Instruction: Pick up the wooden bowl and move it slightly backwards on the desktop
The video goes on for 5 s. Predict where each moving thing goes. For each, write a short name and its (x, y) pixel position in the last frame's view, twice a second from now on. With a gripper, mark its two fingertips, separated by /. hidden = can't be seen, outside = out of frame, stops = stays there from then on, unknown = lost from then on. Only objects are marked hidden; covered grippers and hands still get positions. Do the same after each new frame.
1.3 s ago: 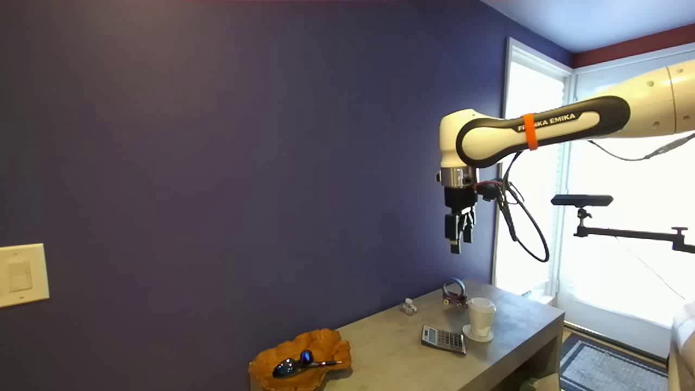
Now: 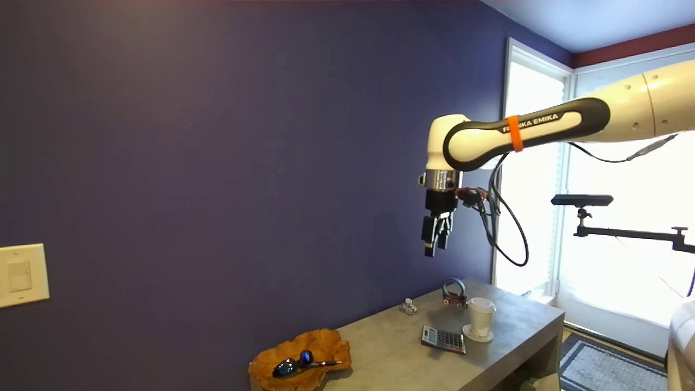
wooden bowl: (300, 362) (300, 362) (300, 362) (300, 362) (300, 362) (300, 362) (300, 362) (300, 361) (304, 358) (310, 353) (319, 351)
dark sunglasses: (301, 365) (301, 365) (301, 365) (301, 365) (301, 365) (301, 365) (301, 365) (301, 365) (305, 362) (311, 357) (320, 356)
gripper: (442, 248)/(429, 255) (395, 264)/(379, 261) (374, 291)/(356, 284) (368, 315)/(352, 306) (366, 318)/(350, 308) (367, 336)/(350, 327) (359, 345)/(342, 335) (345, 349)/(332, 341) (340, 349)/(337, 346) (344, 346)/(342, 343) (354, 338)/(352, 336)

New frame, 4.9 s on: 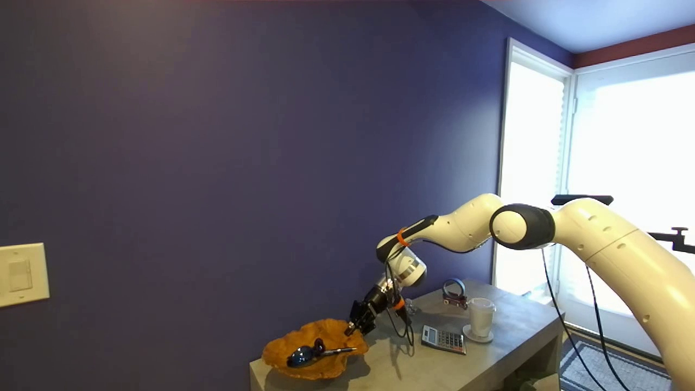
wooden bowl: (315, 350) (332, 356) (348, 363) (360, 368) (363, 370) stops
dark sunglasses: (315, 353) (332, 363) (350, 373) (363, 379) stops
gripper: (350, 339)/(348, 337) (365, 339)/(364, 337) (373, 342)/(372, 342) (377, 349)/(375, 349) (378, 351)/(377, 350) (378, 351)/(375, 349) (380, 348)/(372, 342) (377, 332)/(366, 330) (385, 309)/(370, 311) (414, 298)/(397, 305) (443, 300)/(426, 309)

